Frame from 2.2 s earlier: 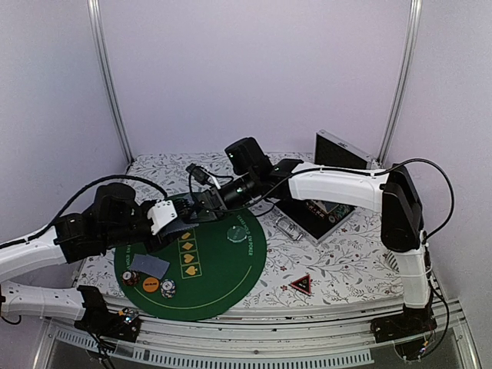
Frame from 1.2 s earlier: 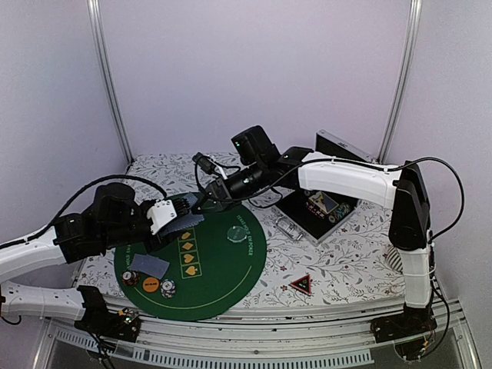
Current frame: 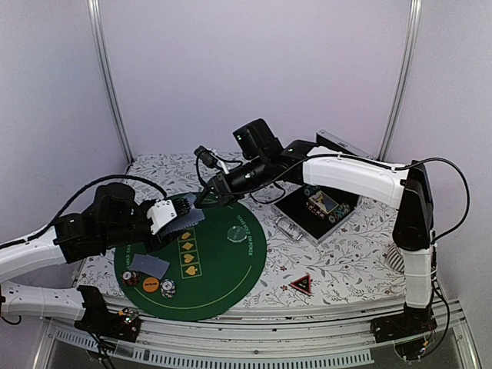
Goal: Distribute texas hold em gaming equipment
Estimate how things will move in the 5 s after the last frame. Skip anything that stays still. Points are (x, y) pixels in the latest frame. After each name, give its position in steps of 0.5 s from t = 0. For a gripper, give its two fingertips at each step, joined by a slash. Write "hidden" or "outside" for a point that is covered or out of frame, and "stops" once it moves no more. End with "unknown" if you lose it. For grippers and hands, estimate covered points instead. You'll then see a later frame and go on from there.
blue-backed card deck: (178, 220) (178, 220) (177, 218) (174, 212) (166, 205) stops
four of clubs card: (185, 214) (188, 208) (197, 196) (232, 176) (208, 260) (201, 287) (203, 303) (197, 302) stops
three of diamonds card: hidden hidden (178, 217) (175, 211) (168, 204) stops
robot's left gripper: (177, 211)/(185, 231) (176, 211)/(185, 231) (174, 208)/(183, 228) (167, 201)/(178, 220) (159, 195)/(171, 213) stops
robot's right gripper: (196, 206)/(197, 206) (200, 199)/(200, 199) (210, 187)/(210, 187) (244, 172)/(244, 172) (211, 254)/(211, 253) (216, 292)/(216, 292) (211, 298)/(211, 298) (198, 293)/(198, 293) (211, 300)/(211, 300) (209, 298)/(209, 298) (212, 296)/(206, 295)

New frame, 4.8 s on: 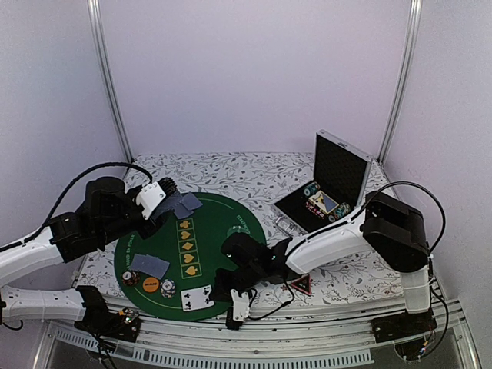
three of diamonds card: (167, 201) (167, 201) (167, 202) (171, 205) (173, 207) (174, 207) (176, 206) stops
robot's left gripper: (160, 194)/(172, 211) (160, 194)/(173, 211) (161, 194)/(174, 212) (166, 196)/(177, 215) stops
robot's right gripper: (211, 298)/(210, 298) (218, 291)/(202, 288) (196, 226)/(201, 184) (195, 179)/(204, 168) (170, 198)/(182, 189) (175, 203)/(189, 195) (182, 202)/(190, 196) (184, 197)/(192, 191) (186, 193)/(190, 191) (184, 191)/(188, 189) (186, 194)/(189, 193)

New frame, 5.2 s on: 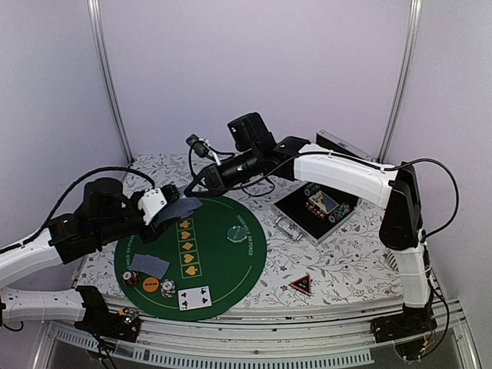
blue-backed card deck: (171, 211) (171, 211) (166, 206) (163, 200) stops
three of diamonds card: (178, 204) (187, 200) (228, 164) (206, 199) (194, 241) (194, 266) (194, 272) (193, 276) stops
robot's left gripper: (168, 199)/(178, 218) (168, 199)/(179, 218) (164, 196)/(175, 214) (156, 187)/(169, 204) stops
robot's right gripper: (186, 194)/(187, 194) (197, 189)/(197, 189) (236, 159)/(236, 159) (224, 190)/(224, 190) (194, 241)/(194, 241) (201, 263)/(201, 263) (204, 275)/(203, 275) (202, 278)/(202, 278) (203, 280)/(202, 280) (205, 281)/(201, 279) (214, 277)/(195, 268)

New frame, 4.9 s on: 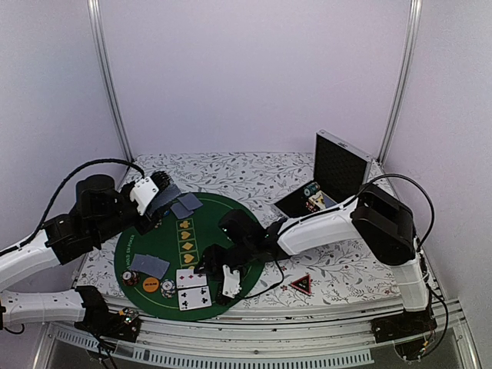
blue-backed card deck: (162, 198) (164, 200) (166, 202) (167, 207) (167, 209) (168, 209) (167, 208) (167, 206) (166, 204) (163, 199) (160, 195)
clubs face card: (164, 196) (165, 198) (167, 200) (169, 204) (171, 207) (173, 202) (176, 198) (187, 184) (198, 170) (206, 188) (189, 234)
robot's left gripper: (157, 187)/(170, 204) (159, 188)/(172, 205) (166, 193)/(177, 213) (168, 195)/(178, 215) (167, 197)/(177, 217) (167, 197)/(177, 217) (167, 197)/(177, 215) (166, 196)/(176, 215) (166, 196)/(176, 215) (159, 188)/(171, 205) (156, 185)/(169, 202)
robot's right gripper: (211, 278)/(195, 271) (210, 246)/(199, 216) (190, 165)/(201, 137) (171, 199)/(184, 186) (172, 199)/(186, 187) (179, 197)/(186, 189) (181, 192)/(185, 188) (188, 186)/(188, 186) (201, 164)/(201, 164) (231, 175)/(231, 175) (191, 232)/(191, 232)

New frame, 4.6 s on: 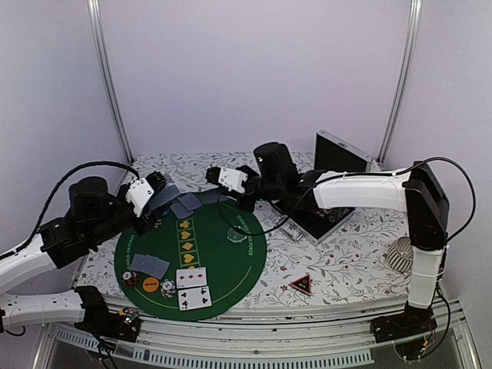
clubs face card: (208, 196) (182, 248) (188, 258) stops
robot's right gripper: (217, 192)/(217, 192) (189, 242)/(189, 242) (200, 262)/(200, 262) (200, 263)/(200, 262) (201, 262)/(201, 261) (203, 262)/(199, 260) (213, 259)/(195, 250) (212, 228)/(206, 193) (187, 154)/(197, 131) (174, 188)/(185, 177) (170, 194)/(181, 183)

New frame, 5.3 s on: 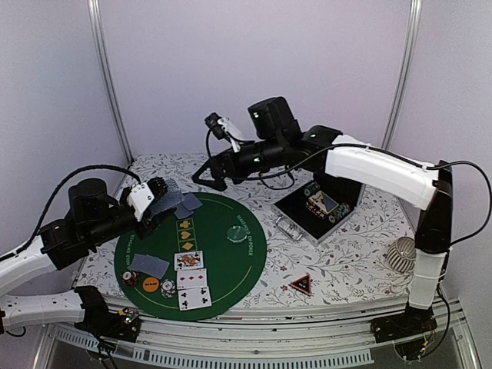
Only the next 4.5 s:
robot's left gripper: (163, 190)/(175, 209) (163, 190)/(175, 209) (163, 191)/(175, 209) (164, 191)/(176, 209) (164, 191)/(176, 209) (164, 191)/(176, 210) (164, 191)/(176, 210) (164, 191)/(175, 209) (164, 191)/(175, 209) (153, 185)/(167, 201)
robot's right gripper: (194, 180)/(215, 167) (275, 236)/(306, 228) (286, 285)/(317, 276) (287, 290)/(314, 283) (288, 289)/(314, 282) (284, 287)/(308, 281) (287, 291)/(311, 283) (287, 290)/(308, 283) (278, 281)/(297, 274) (178, 306)/(189, 288)

